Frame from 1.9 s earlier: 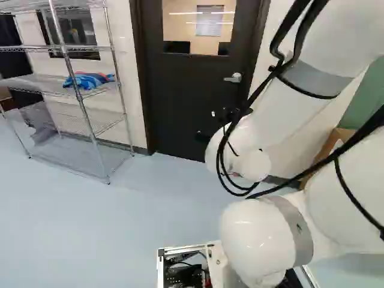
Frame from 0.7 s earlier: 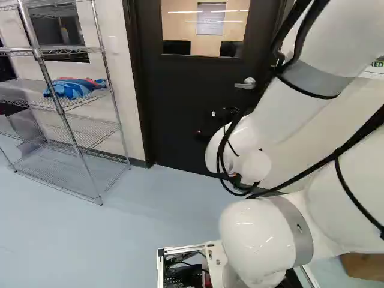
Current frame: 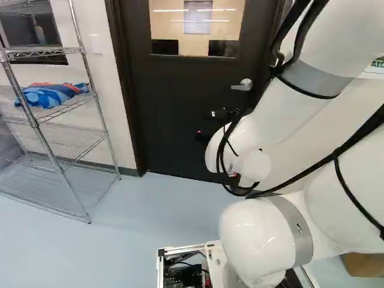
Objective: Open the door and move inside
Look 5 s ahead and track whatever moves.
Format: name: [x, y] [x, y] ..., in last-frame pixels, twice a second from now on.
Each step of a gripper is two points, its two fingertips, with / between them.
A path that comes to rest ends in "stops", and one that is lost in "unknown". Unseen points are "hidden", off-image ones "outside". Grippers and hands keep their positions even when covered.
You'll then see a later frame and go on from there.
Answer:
dark door with window: [194, 86] [177, 87] [165, 90] stops
robot's right gripper: [199, 131]/[225, 130] [199, 131]/[225, 130] [199, 131]/[225, 130] [199, 131]/[225, 130] [199, 131]/[225, 130] [198, 130]/[224, 128] [198, 121]/[223, 120] [197, 112]/[223, 111] [197, 104]/[223, 103] [197, 95]/[223, 95] [197, 86]/[222, 86]

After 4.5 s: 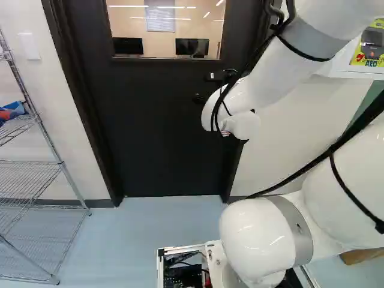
robot's right gripper: [197, 94]/[223, 94] [196, 86]/[222, 86] [196, 82]/[221, 83] [195, 87]/[219, 87] [194, 94]/[218, 94] [194, 100]/[217, 100] [194, 106]/[216, 105] [197, 105]/[221, 104] [200, 99]/[225, 99] [201, 92]/[226, 92] [203, 85]/[229, 86]

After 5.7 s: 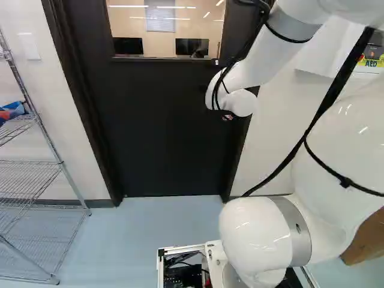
dark door with window: [164, 92] [164, 92] [164, 92] [164, 92] [164, 91] [164, 91] [162, 90] [161, 89] stops
robot's right gripper: [204, 84]/[229, 84] [204, 90]/[227, 90] [203, 96]/[226, 97] [203, 101]/[225, 102] [206, 100]/[229, 102] [210, 97]/[231, 103] [205, 95]/[226, 100] [202, 92]/[221, 98] [198, 91]/[217, 96] [194, 92]/[213, 97] [180, 95]/[200, 96]

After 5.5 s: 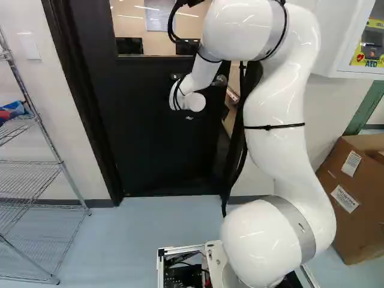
dark door with window: [158, 87] [155, 86] [152, 84] [149, 83] stops
robot's right gripper: [169, 96]/[189, 95] [164, 94]/[183, 93] [160, 92]/[178, 91] [160, 93]/[178, 92] [162, 95]/[181, 94] [166, 97]/[186, 96] [170, 100]/[190, 99] [172, 104]/[193, 101] [177, 107]/[199, 103] [186, 109]/[208, 106] [195, 112]/[219, 110]

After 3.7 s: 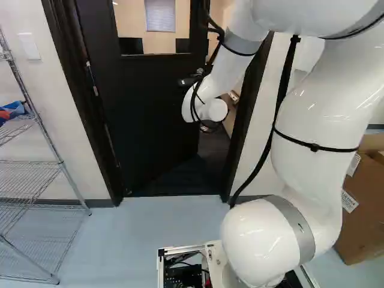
dark door with window: [147, 82] [147, 82] [147, 82] [147, 82] [147, 82] [147, 82] [148, 83] [155, 84] [169, 86] [176, 90] [179, 94]
robot's right gripper: [174, 105]/[195, 101] [180, 108]/[202, 104] [190, 110]/[213, 108] [198, 113]/[223, 111] [203, 113]/[228, 112] stops

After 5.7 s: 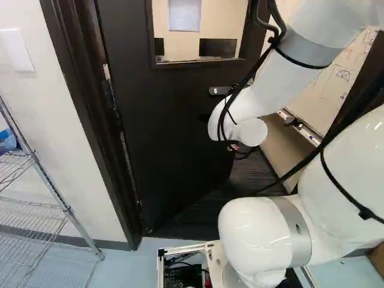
dark door with window: [181, 100] [181, 100] [181, 101] [181, 101] [181, 101] [177, 99] [172, 97] [167, 96] [161, 94] [157, 93] [152, 92]
robot's right gripper: [203, 113]/[228, 112] [202, 113]/[227, 112] [206, 112]/[232, 113] [209, 109]/[234, 114] [207, 107]/[230, 113] [200, 105]/[223, 111] [194, 103]/[216, 108] [188, 101]/[210, 106] [182, 100]/[203, 104] [177, 98]/[197, 102] [171, 97]/[191, 100]

